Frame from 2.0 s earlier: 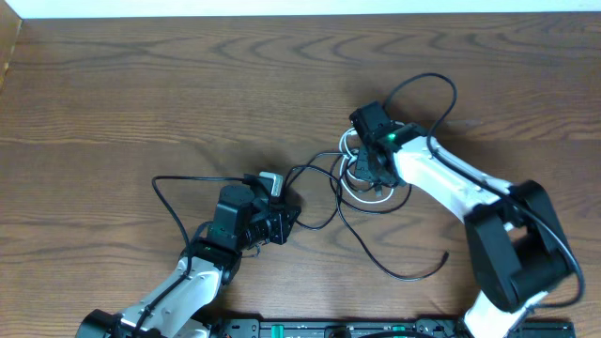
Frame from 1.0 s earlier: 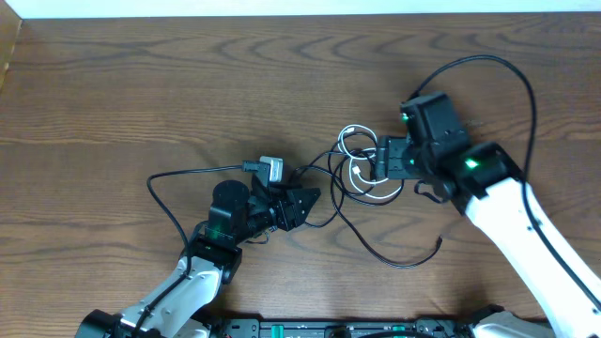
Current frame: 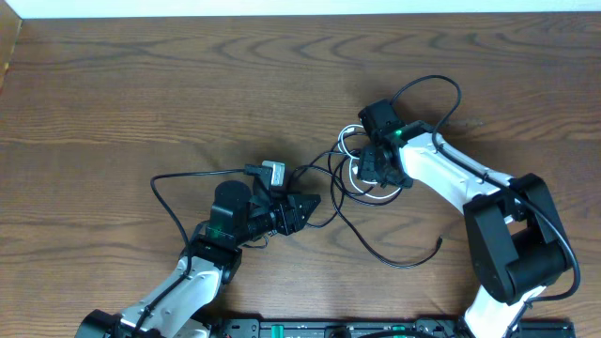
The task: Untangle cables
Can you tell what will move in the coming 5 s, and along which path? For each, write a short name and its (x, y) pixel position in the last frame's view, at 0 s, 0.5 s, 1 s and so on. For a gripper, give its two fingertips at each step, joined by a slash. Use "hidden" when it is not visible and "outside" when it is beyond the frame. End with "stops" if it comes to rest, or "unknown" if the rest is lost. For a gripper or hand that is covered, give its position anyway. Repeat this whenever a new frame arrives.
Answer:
white cable: (364, 161) (360, 157) (355, 155) (351, 153) (352, 157) (353, 161) (355, 162) (360, 159) (370, 164) (376, 172) (357, 184)
long black cable: (357, 203) (354, 199) (355, 198) (359, 199) (361, 201) (363, 203) (365, 205) (367, 205) (368, 207) stops
short black cable: (362, 171) (357, 166) (352, 165) (347, 167) (345, 169) (343, 171) (341, 171) (341, 171) (346, 174) (353, 175) (369, 188)
robot's left gripper: (303, 193)/(320, 198) (302, 196)/(319, 200) (302, 196)/(321, 202) (302, 173)/(323, 182) (306, 165)/(332, 176) (317, 176)/(346, 188) (322, 154)/(353, 162) (334, 155)/(336, 155) (334, 148)/(335, 149) (328, 154)/(329, 154) (275, 146)/(276, 147)
robot's right gripper: (368, 171)/(396, 177) (376, 170)/(376, 170) (362, 140)/(362, 140) (369, 138)/(369, 138) (374, 147)/(374, 147) (370, 150)/(370, 150) (364, 155)/(364, 155) (371, 160)/(371, 160) (439, 173)/(439, 173) (450, 167)/(450, 167) (450, 170)/(452, 170)

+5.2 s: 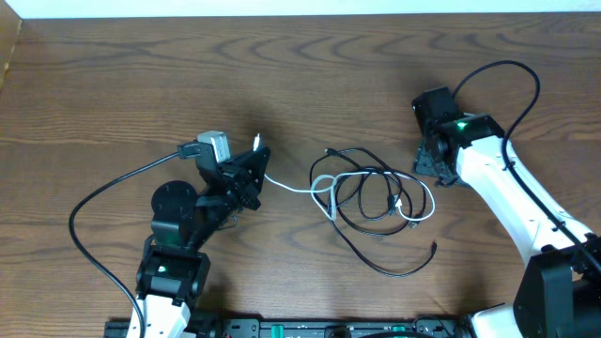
white cable: (349, 189) (346, 188) (341, 187) (339, 186) (343, 172) (372, 146) (409, 127) (425, 130) (431, 144) stops
long black cable: (367, 211) (367, 211) (367, 211) (367, 211) (375, 217) (378, 220) (382, 220) (387, 218) (390, 216) stops
short black cable: (376, 193) (376, 193) (376, 193) (376, 193) (382, 200) (384, 201) (388, 198) (392, 198) stops
robot's left gripper: (267, 147)/(268, 147) (256, 140)/(257, 141) (251, 139)/(252, 140) (252, 139)/(254, 140) (253, 146)/(254, 147) (249, 161)/(264, 163) (258, 167)/(273, 167) (306, 170)/(323, 176) (345, 184)/(364, 197) (363, 195)/(381, 210) (372, 203)/(373, 204)
robot's right gripper: (431, 165)/(469, 175) (366, 167)/(406, 159) (354, 183)/(382, 159) (322, 184)/(334, 166) (366, 171)/(366, 171) (387, 111)/(387, 111) (447, 94)/(447, 94) (482, 72)/(482, 72) (481, 79)/(481, 79) (482, 83)/(482, 83) (482, 87)/(482, 87)

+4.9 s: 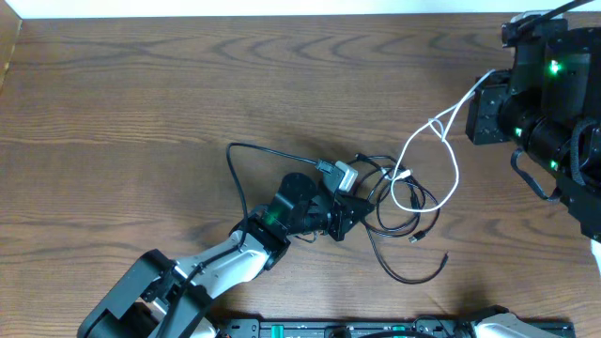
white cable: (438, 146) (426, 138) (439, 163) (459, 221) (457, 223) (457, 223) (457, 223) (456, 222) (451, 218) (434, 207) (417, 197)
long black cable: (393, 217) (383, 203) (329, 165) (318, 164) (319, 169) stops
short black cable: (394, 198) (387, 195) (334, 165) (317, 154) stops
robot's left gripper: (373, 205)/(374, 207) (343, 162)/(344, 162) (275, 124)/(276, 124) (283, 148)/(284, 148) (284, 163)/(285, 163) (284, 167)/(285, 167) (284, 171)/(285, 171) stops
robot's right gripper: (482, 85)/(482, 85) (490, 111)/(490, 111) (486, 129)/(486, 129) (458, 118)/(458, 118) (431, 137)/(447, 138) (422, 163)/(442, 168) (434, 185)/(460, 197) (465, 199)/(494, 224) (465, 182)/(473, 188) (458, 179)/(472, 189) (440, 160)/(440, 160)

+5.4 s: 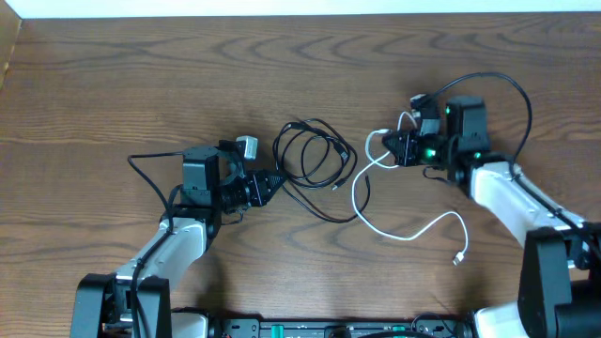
white cable: (403, 189) (420, 138) (468, 121) (541, 162) (582, 214) hidden hidden hidden hidden hidden hidden
robot's left gripper: (284, 174)/(285, 175) (284, 175)/(285, 175) (284, 174)/(285, 174) (284, 174)/(285, 175) (284, 178)/(285, 178) (284, 175)/(285, 175) (284, 174)/(285, 174) (295, 180)/(297, 180) stops
robot's right gripper: (384, 140)/(384, 140) (412, 87)/(412, 87) (501, 71)/(501, 71) outside outside outside outside outside outside outside outside

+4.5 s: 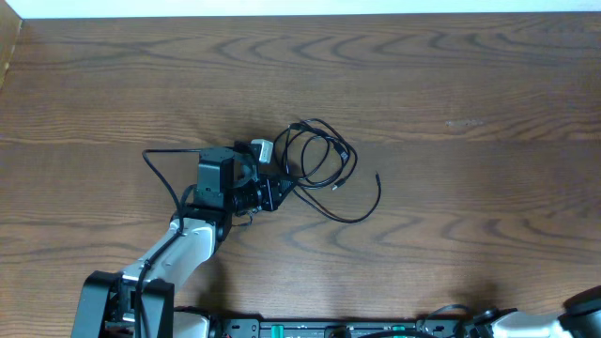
long black cable: (325, 173) (325, 173) (317, 175) (299, 190) (293, 187) (297, 188) (302, 192) (315, 189) (358, 136) (402, 77) (424, 68)
short black cable: (317, 154) (317, 154) (315, 163) (301, 185) (297, 191) (302, 194) (308, 196) (324, 193) (355, 172) (379, 150) (409, 147)
robot's left gripper: (295, 179)/(296, 179) (295, 177)/(296, 177) (294, 173)/(295, 174) (291, 179)/(292, 180) (288, 171)/(289, 173) (288, 170)/(289, 171) (288, 170)/(289, 171) (289, 174)/(291, 175) (292, 173)/(297, 176) (311, 170)/(316, 174) (342, 185)/(348, 190)
robot's right gripper: outside outside outside (464, 122)/(505, 126) (382, 161)/(408, 140) (310, 181)/(322, 152) (310, 169)/(310, 169) (376, 164)/(376, 164) (424, 99)/(424, 99) (461, 49)/(461, 49) (487, 36)/(487, 36)

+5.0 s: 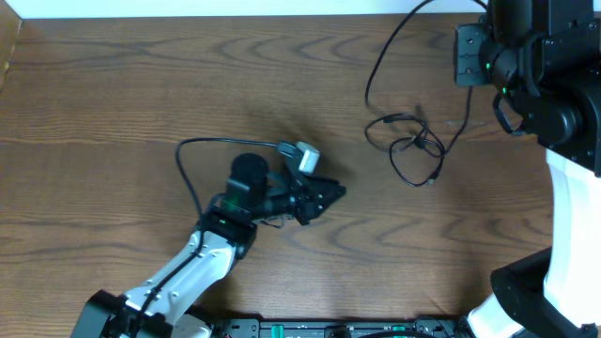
long black cable: (424, 68) (449, 69) (474, 71) (528, 75) (566, 98) (593, 143) hidden hidden hidden hidden hidden
robot's left gripper: (342, 185)/(348, 190) (361, 202)/(369, 210) stops
robot's right gripper: (487, 36)/(487, 36) (482, 52)/(482, 52) (527, 50)/(527, 50) outside outside outside outside outside outside outside outside

